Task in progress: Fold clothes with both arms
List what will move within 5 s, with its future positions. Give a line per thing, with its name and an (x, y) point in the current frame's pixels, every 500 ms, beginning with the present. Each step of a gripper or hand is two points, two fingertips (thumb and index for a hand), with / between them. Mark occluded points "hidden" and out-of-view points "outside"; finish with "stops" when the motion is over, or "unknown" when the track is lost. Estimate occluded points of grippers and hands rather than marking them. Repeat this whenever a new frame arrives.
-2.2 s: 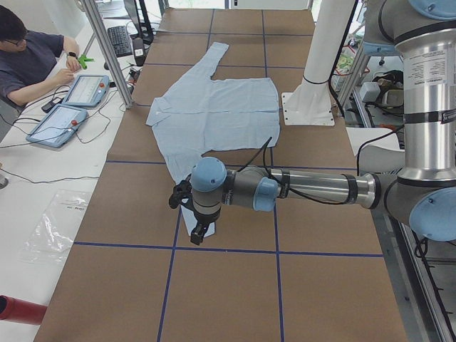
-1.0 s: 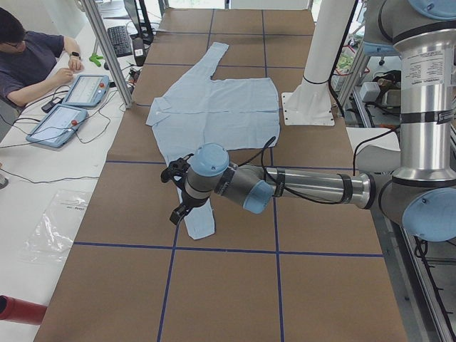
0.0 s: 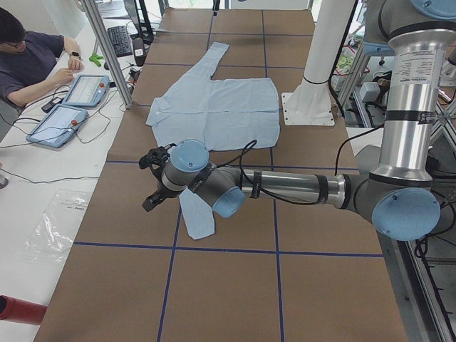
robot's right gripper: (215, 17)/(214, 12) (215, 35)/(217, 31) (216, 43)/(219, 39) (217, 46)/(219, 43) (218, 47)/(220, 44) (219, 46)/(219, 45) (212, 45)/(212, 45) (191, 50)/(191, 50) (183, 69)/(183, 69) (186, 94)/(186, 94) (194, 110)/(194, 109)

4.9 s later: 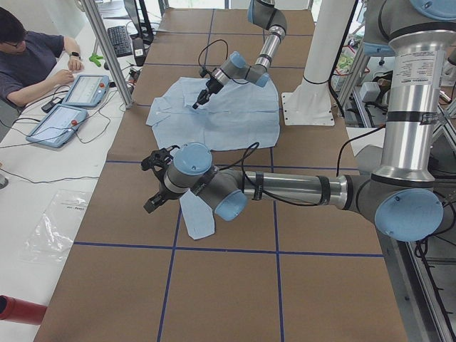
robot's left gripper: (152, 208)/(173, 192) (152, 208)/(173, 193) (152, 210)/(173, 194) (150, 203)/(171, 188) (164, 207)/(179, 188) (184, 213)/(190, 193) (197, 231)/(200, 212) (203, 232)/(207, 214) (207, 231)/(211, 214) (210, 235)/(214, 219) (210, 235)/(214, 222)
robot's right gripper: (193, 108)/(193, 108) (197, 114)/(197, 114) (200, 116)/(199, 111) (190, 101)/(191, 90) (185, 59)/(184, 50) (187, 31)/(185, 24) (188, 28)/(187, 21) (189, 29)/(188, 21) stops

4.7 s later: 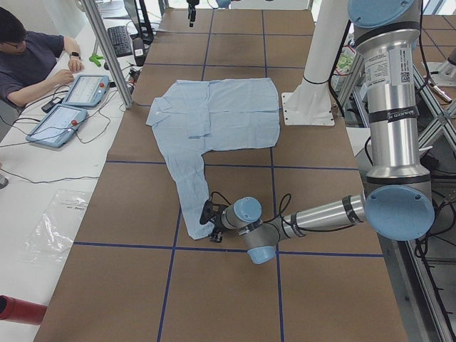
light blue shirt: (209, 128) (209, 128) (209, 128) (209, 128) (209, 128) (209, 127) (209, 124) (211, 121) (212, 118) stops
hand on the left: (72, 72)/(74, 74) (72, 72)/(74, 74) (72, 71)/(74, 74) (66, 74)/(68, 77) (44, 87)/(46, 90) (28, 97)/(29, 101) (23, 102)/(22, 107) (22, 104)/(20, 109) (22, 105)/(20, 109) (22, 100)/(20, 104) (21, 89)/(18, 95)
robot's left gripper: (210, 235)/(214, 220) (210, 234)/(213, 223) (209, 234)/(212, 223) (210, 233)/(213, 223) (210, 231)/(212, 225) (211, 224)/(211, 224) (203, 193)/(203, 192) (187, 148)/(187, 148) (177, 103)/(177, 103) (187, 79)/(187, 79) (207, 81)/(207, 80)

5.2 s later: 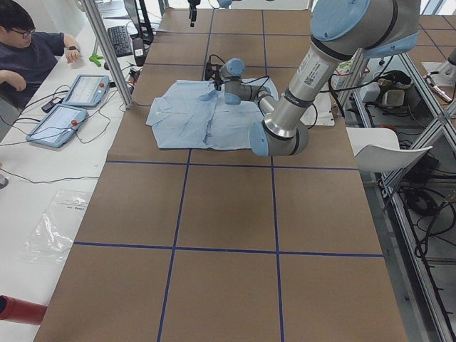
hand on the left: (20, 85)/(18, 90) (49, 75)/(49, 79) (75, 66)/(78, 68) stops
robot's left gripper: (214, 82)/(214, 81) (212, 95)/(216, 83) (212, 104)/(218, 90) (225, 126)/(230, 112) (250, 143)/(252, 128) (265, 147)/(265, 132) (274, 145)/(273, 136) (274, 146)/(273, 137) (274, 146)/(273, 139) (273, 144)/(273, 142) (272, 142)/(272, 142)
robot's right gripper: (192, 28)/(191, 21) (193, 29)/(192, 23) (205, 44)/(205, 37) (228, 63)/(230, 56) (243, 67)/(245, 60) (244, 67)/(245, 60) stops

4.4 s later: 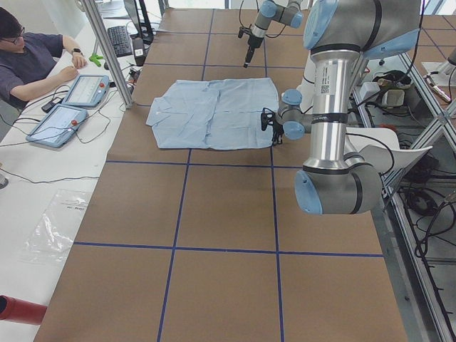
robot's left gripper: (274, 145)/(273, 141) (273, 142)/(273, 142) (272, 138)/(272, 137) (270, 133)/(270, 133) (268, 133)/(268, 133) (268, 133)/(268, 133) (268, 133)/(268, 133) (269, 129)/(269, 129) (281, 114)/(281, 113) (279, 94)/(279, 94) (241, 95)/(241, 95)
robot's right gripper: (245, 68)/(246, 61) (246, 69)/(247, 63) (250, 70)/(251, 64) (259, 76)/(259, 71) (265, 80)/(265, 76) (268, 81)/(268, 78) (269, 80)/(269, 80) (269, 75)/(269, 75) (274, 52)/(274, 52) (274, 41)/(274, 41) (253, 38)/(253, 38)

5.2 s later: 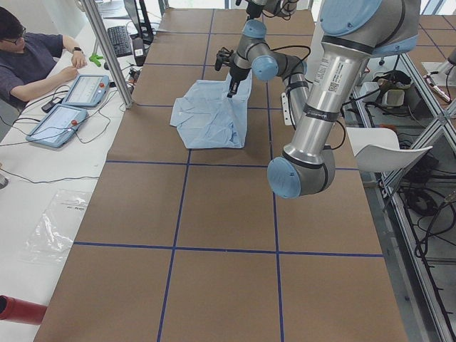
light blue shirt: (215, 113) (211, 114) (208, 115) (207, 115) (206, 115) (206, 115) (206, 115) (206, 115) (206, 115) (202, 122) (194, 134)
hand on the right: (73, 64)/(78, 67) (73, 64)/(78, 67) (73, 64)/(78, 67) (73, 64)/(78, 67) (73, 64)/(78, 67) (73, 64)/(78, 67) (73, 64)/(78, 67) (73, 64)/(78, 67) (73, 64)/(78, 67) (73, 64)/(77, 67) (67, 60)/(70, 62)
robot's left gripper: (229, 97)/(229, 97) (204, 105)/(204, 105) (182, 123)/(182, 123) (176, 139)/(176, 139) (179, 139)/(180, 136) (196, 140)/(201, 127) (220, 149)/(223, 135) (227, 149)/(229, 139) (228, 143)/(228, 143) (216, 150)/(216, 150) (167, 166)/(168, 166)
robot's right gripper: (242, 40)/(242, 40) (212, 51)/(212, 51) (195, 64)/(195, 64) (194, 72)/(194, 72) (195, 75)/(196, 73) (195, 72)/(198, 65) stops

